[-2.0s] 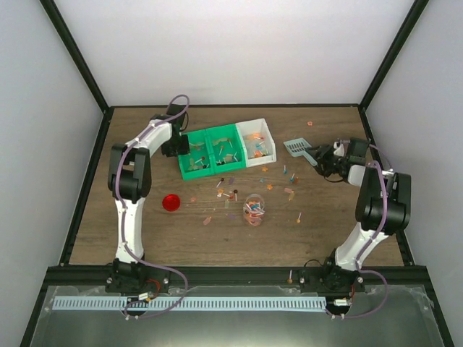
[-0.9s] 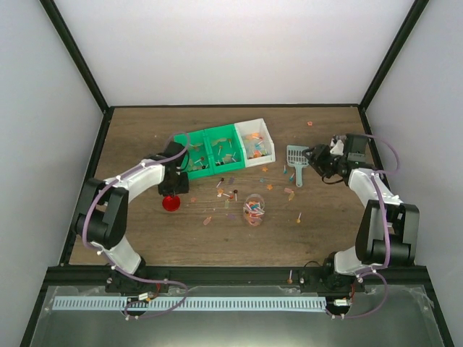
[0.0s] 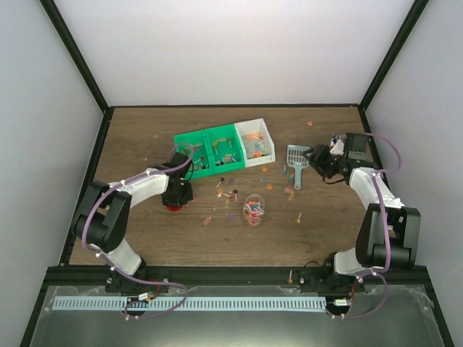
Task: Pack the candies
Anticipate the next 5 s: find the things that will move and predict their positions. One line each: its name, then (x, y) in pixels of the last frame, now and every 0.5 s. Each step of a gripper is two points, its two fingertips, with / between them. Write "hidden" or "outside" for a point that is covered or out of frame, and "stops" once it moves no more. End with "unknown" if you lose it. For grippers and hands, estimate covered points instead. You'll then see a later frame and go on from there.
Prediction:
red jar lid: (174, 203) (205, 189) (235, 174) (262, 186) (261, 188) (260, 188) (260, 188) (260, 185) (260, 175) (258, 144) (252, 132)
robot's left gripper: (183, 202)/(184, 202) (191, 184)/(191, 184) (226, 154)/(227, 154) (231, 144)/(233, 142) (205, 144)/(225, 139) (198, 152)/(219, 146) (199, 155)/(221, 149) (200, 155)/(221, 150) (202, 154)/(222, 149) (219, 142)/(229, 134) (238, 139)/(234, 125)
robot's right gripper: (303, 153)/(309, 162) (302, 149)/(308, 156) (263, 132)/(269, 142) (253, 136)/(259, 149) (273, 144)/(281, 149) (261, 177)/(272, 179) (263, 187)/(273, 188) (267, 190)/(268, 191) (270, 177)/(271, 177) (261, 149)/(261, 149) (257, 132)/(257, 132)

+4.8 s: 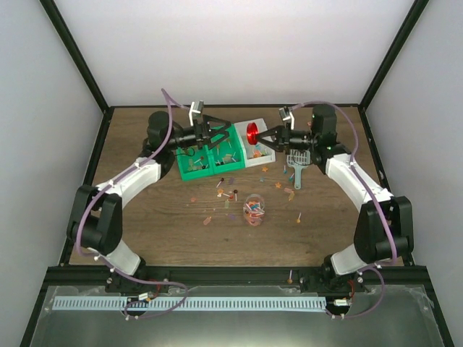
red jar lid: (252, 133) (252, 131) (252, 132) (252, 136) (253, 137) (253, 137) (253, 139) (254, 144) (250, 148) (244, 157) (240, 179)
robot's left gripper: (230, 134)/(231, 124) (252, 149)/(245, 129) (252, 141)/(242, 122) (260, 144)/(251, 124) (259, 145)/(251, 128) (258, 143)/(252, 129) (258, 144)/(251, 130) (256, 147)/(252, 132) (254, 146)/(260, 134) (236, 158)/(251, 152) (231, 177)/(250, 179)
robot's right gripper: (257, 137)/(257, 137) (257, 130)/(257, 130) (256, 133)/(256, 133) (256, 137)/(257, 137) (256, 137)/(256, 137) (256, 138)/(256, 138) (258, 134)/(259, 134) (278, 127)/(279, 128) (278, 132)/(279, 133) (279, 134)/(279, 135) (280, 140)/(281, 141)

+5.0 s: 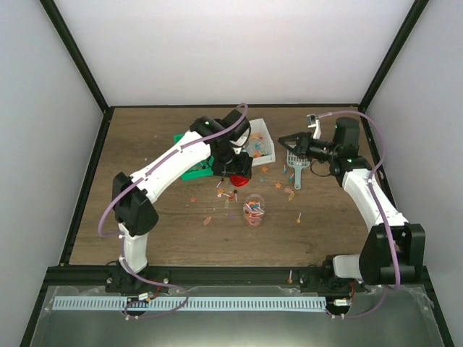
red jar lid: (239, 178) (251, 193) (254, 198) (254, 202) stops
robot's left gripper: (231, 176)/(250, 177) (242, 188)/(261, 193) (246, 193)/(265, 200) (245, 196)/(263, 203) (246, 199)/(264, 206) (245, 199)/(265, 207) (245, 194)/(265, 202) (226, 170)/(247, 171) (201, 160)/(220, 153) (199, 163)/(217, 154) (197, 170)/(215, 162)
robot's right gripper: (280, 140)/(281, 141) (284, 139)/(285, 140) (287, 142)/(288, 144) (288, 144)/(289, 145) (287, 145)/(289, 147) (287, 145)/(289, 147) (287, 144)/(288, 145) (262, 161)/(263, 162) (245, 194)/(247, 196) stops

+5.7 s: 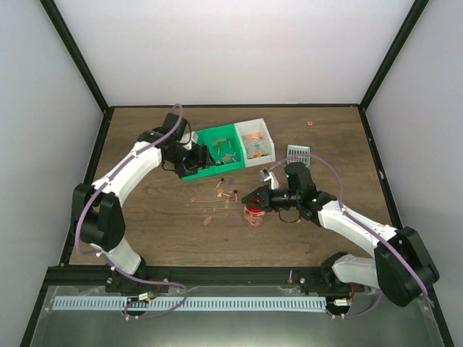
robot's left gripper: (198, 172)/(215, 164) (198, 172)/(216, 164) (198, 174)/(215, 166) (196, 178)/(213, 169) (195, 178)/(212, 167) (196, 180)/(213, 171) (192, 204)/(214, 203) (202, 205)/(215, 211) (231, 212)/(241, 229) (247, 204)/(255, 222) (255, 200)/(263, 220)
robot's right gripper: (242, 201)/(244, 202) (246, 196)/(248, 197) (246, 187)/(248, 188) (252, 197)/(254, 198) (253, 200)/(254, 201) (255, 180)/(257, 179) (256, 190)/(262, 188) (263, 193)/(274, 190) (263, 183)/(276, 178) (265, 184)/(279, 179) (262, 185)/(273, 182)

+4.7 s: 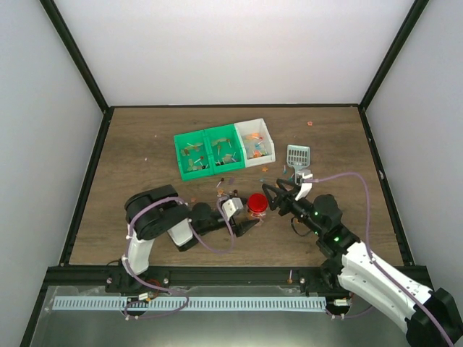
robot's right gripper: (263, 185)/(277, 180) (261, 182)/(267, 180) (254, 180)/(255, 180) (252, 188)/(253, 188) (256, 188)/(268, 185) (263, 197)/(266, 197) (257, 198)/(258, 197) (256, 200)/(256, 200) (258, 211)/(261, 210) (257, 199)/(260, 198) (256, 200)/(258, 199)

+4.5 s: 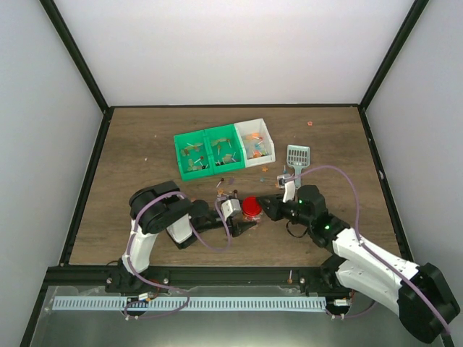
robot's right gripper: (256, 199)/(260, 198) (256, 200)/(258, 199) (260, 203)/(260, 203) (259, 228)/(259, 228) (259, 201)/(261, 201) (255, 198)/(257, 198) (257, 200)/(258, 200) (256, 220)/(256, 220) (261, 203)/(262, 203) (255, 199)/(256, 198) (254, 198)/(254, 198)

